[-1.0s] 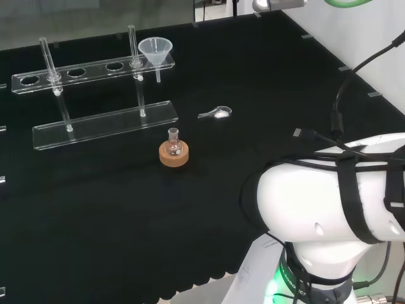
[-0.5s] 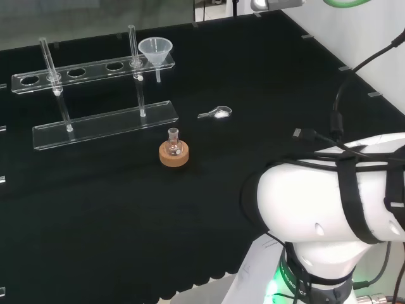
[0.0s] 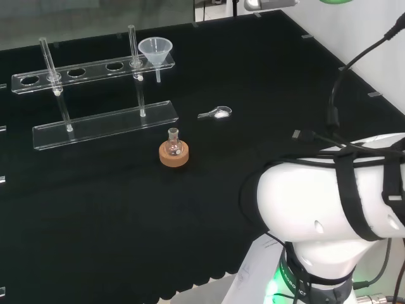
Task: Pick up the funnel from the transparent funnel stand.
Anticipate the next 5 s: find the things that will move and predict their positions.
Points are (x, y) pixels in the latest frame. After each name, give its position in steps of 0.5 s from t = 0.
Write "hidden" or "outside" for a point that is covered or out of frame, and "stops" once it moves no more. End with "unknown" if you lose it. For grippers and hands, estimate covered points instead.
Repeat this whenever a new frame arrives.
robot's hand: outside outside outside outside outside (148, 17) (147, 34) (145, 41) (142, 45) (144, 46) (146, 49)

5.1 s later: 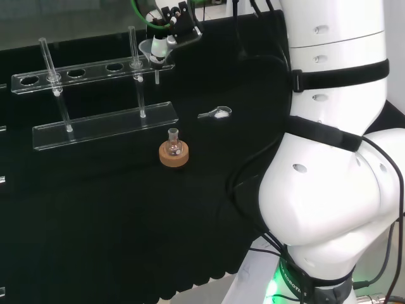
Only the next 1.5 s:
translucent plastic funnel: (156, 54) (150, 45) (147, 21) (151, 15)
robot's hand: (145, 49) (141, 44) (140, 21) (142, 14)

